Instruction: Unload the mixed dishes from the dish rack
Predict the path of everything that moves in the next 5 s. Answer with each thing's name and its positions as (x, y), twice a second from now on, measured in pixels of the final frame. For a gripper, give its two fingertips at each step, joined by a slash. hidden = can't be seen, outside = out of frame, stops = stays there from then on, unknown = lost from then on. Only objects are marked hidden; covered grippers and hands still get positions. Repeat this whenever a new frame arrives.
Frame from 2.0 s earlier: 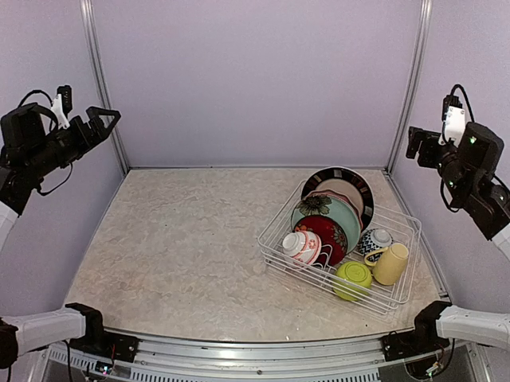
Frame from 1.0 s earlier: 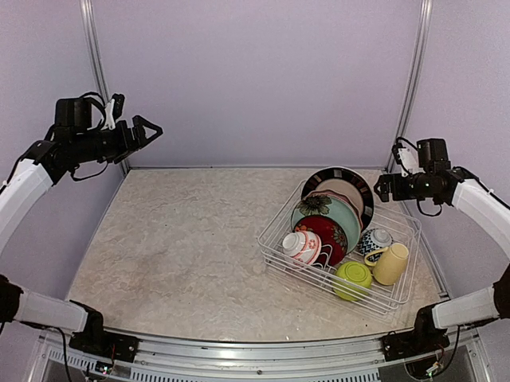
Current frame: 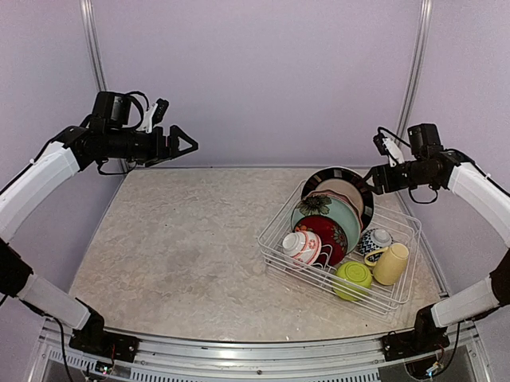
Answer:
beige plate with dark striped rim: (338, 203) (338, 203) (338, 203) (338, 203) (338, 203) (337, 204) (345, 192) (352, 179) (355, 162) (352, 135) (277, 163)
robot's left gripper: (175, 154)/(197, 147) (171, 156)/(193, 150) (170, 156)/(192, 151) (170, 157)/(193, 151) (171, 157)/(193, 152) (171, 158)/(193, 152) (172, 159)/(193, 153) (170, 159)/(192, 153) (169, 159)/(190, 152) (167, 157)/(188, 150) (150, 152)/(171, 142)
robot's right gripper: (362, 183)/(377, 180) (356, 188)/(369, 185) (355, 192)/(363, 190) (353, 193)/(359, 190) (349, 196)/(353, 194) (350, 195)/(352, 193) (358, 185)/(361, 183) (368, 173)/(371, 171) (375, 165)/(377, 165) (375, 137)/(378, 138) (296, 157)/(299, 157)

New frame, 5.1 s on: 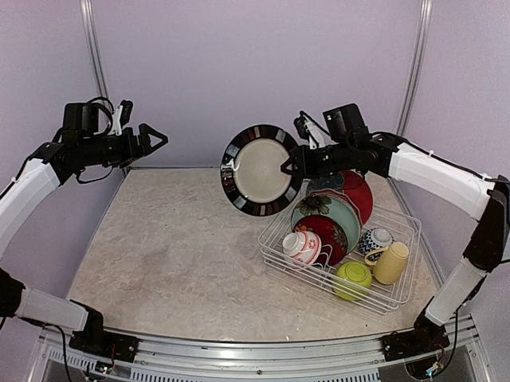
beige plate with dark striped rim: (262, 169) (208, 237) (182, 262) (185, 274) stops
robot's left gripper: (146, 151)/(167, 140) (142, 149)/(162, 138) (140, 151)/(160, 139) (140, 150)/(159, 137) (139, 147)/(158, 134) (142, 148)/(160, 135) (145, 152)/(163, 138) (143, 149)/(160, 135) (141, 143)/(158, 131) (146, 142)/(163, 132) (147, 143)/(164, 133)
robot's right gripper: (283, 167)/(285, 168) (225, 233)/(228, 233) (200, 259)/(202, 259) (203, 261)/(217, 258) (207, 238)/(230, 229) (255, 174)/(282, 162) (349, 156)/(376, 149) (360, 181)/(380, 175) (355, 182)/(371, 174) (353, 191)/(362, 186) (355, 190)/(357, 189)

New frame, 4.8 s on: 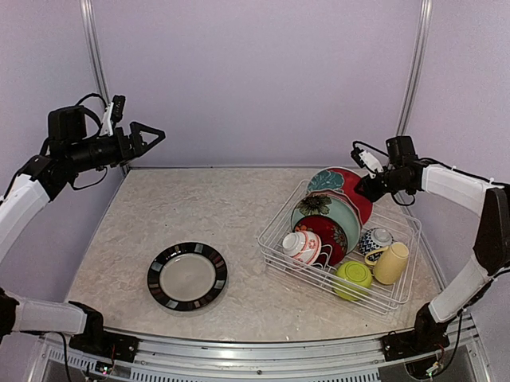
red plate with teal flower: (339, 201) (339, 201) (350, 193) (362, 184) (357, 170) (347, 154) (266, 195) (226, 215) (203, 235) (188, 264) (189, 266)
robot's left gripper: (147, 144)/(164, 135) (147, 143)/(164, 134) (148, 143)/(165, 134) (150, 144)/(166, 135) (151, 145)/(167, 136) (152, 147)/(169, 136) (140, 102)/(148, 71) (125, 94)/(130, 61) (96, 125)/(116, 104) (102, 139)/(127, 125) (114, 148)/(138, 134)
robot's right gripper: (354, 190)/(357, 188) (355, 190)/(356, 189) (368, 183)/(369, 182) (383, 182)/(385, 181) (395, 166)/(397, 167) (373, 156)/(375, 156) (290, 189)/(291, 189) (250, 207)/(251, 207) (228, 227)/(229, 227) (209, 252)/(210, 253) (206, 252)/(213, 252)

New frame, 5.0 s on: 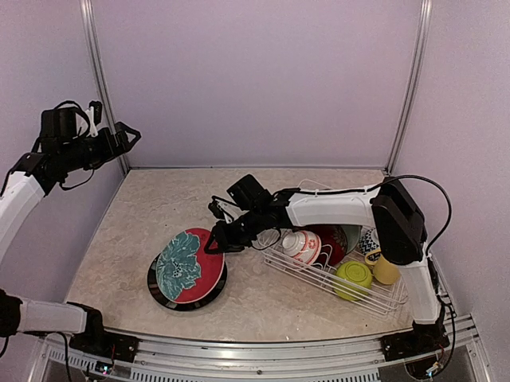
pink polka-dot scalloped plate: (330, 220) (330, 220) (330, 220) (330, 220) (330, 220) (330, 220) (330, 220) (330, 220) (330, 220) (330, 220) (334, 205)
robot's left gripper: (115, 148)/(139, 135) (121, 149)/(143, 137) (123, 147)/(144, 135) (124, 147)/(145, 135) (125, 146)/(145, 134) (131, 147)/(152, 136) (137, 150)/(158, 140) (142, 154)/(162, 144) (144, 155)/(164, 145) (146, 158)/(165, 147) (146, 158)/(165, 146)
robot's right gripper: (205, 251)/(213, 251) (207, 249)/(222, 246) (206, 256)/(225, 251) (206, 262)/(226, 253) (235, 214)/(259, 201) (318, 200)/(341, 191) (352, 190)/(370, 188) (342, 199)/(355, 195) (336, 205)/(343, 202) (338, 205)/(341, 201) (343, 191)/(346, 187)

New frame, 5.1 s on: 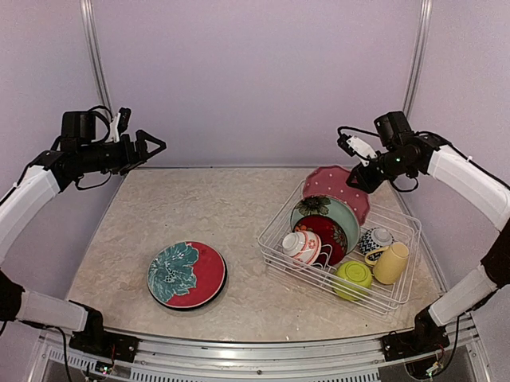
pink polka-dot scalloped plate: (335, 199) (351, 173) (341, 148) (262, 184) (202, 236) (182, 258) (183, 265) (186, 269) stops
robot's left gripper: (146, 157)/(164, 146) (144, 155)/(163, 143) (144, 153)/(162, 142) (142, 151)/(160, 140) (142, 151)/(160, 140) (143, 151)/(161, 141) (144, 151)/(162, 141) (142, 139)/(157, 120) (127, 85)/(127, 48) (108, 82)/(111, 48) (112, 119)/(130, 99)
robot's right gripper: (349, 182)/(352, 179) (374, 159)/(378, 157) (361, 139)/(366, 140) (275, 172)/(279, 172) (214, 225)/(218, 225) (198, 247)/(202, 247) (196, 249)/(204, 249) (199, 250)/(215, 247) (199, 245)/(223, 238) (207, 221)/(234, 211) (270, 188)/(304, 177)

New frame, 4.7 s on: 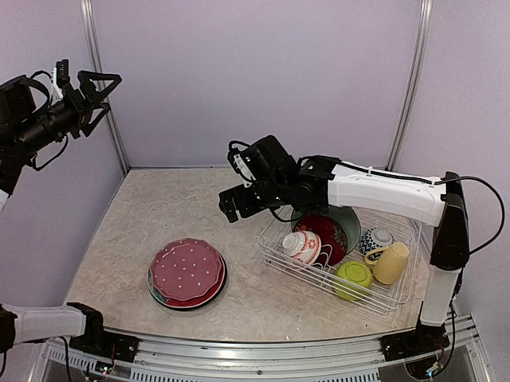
mint green plate with dark flower: (325, 226) (325, 226) (325, 226) (325, 226) (326, 225) (331, 219) (345, 185) (308, 177) (234, 211) (192, 240) (181, 253)
robot's left gripper: (108, 104)/(119, 78) (115, 126)/(136, 109) (120, 132)/(141, 117) (121, 133)/(142, 119) (122, 134)/(142, 119) stops
robot's right gripper: (222, 206)/(254, 193) (314, 191)/(344, 183) (333, 202)/(352, 198) (330, 212)/(339, 209) (334, 211)/(339, 209) (343, 208)/(347, 205) (364, 178)/(367, 177) (342, 159)/(344, 160) (251, 197)/(253, 197) (205, 225)/(207, 225) (198, 240)/(200, 240)

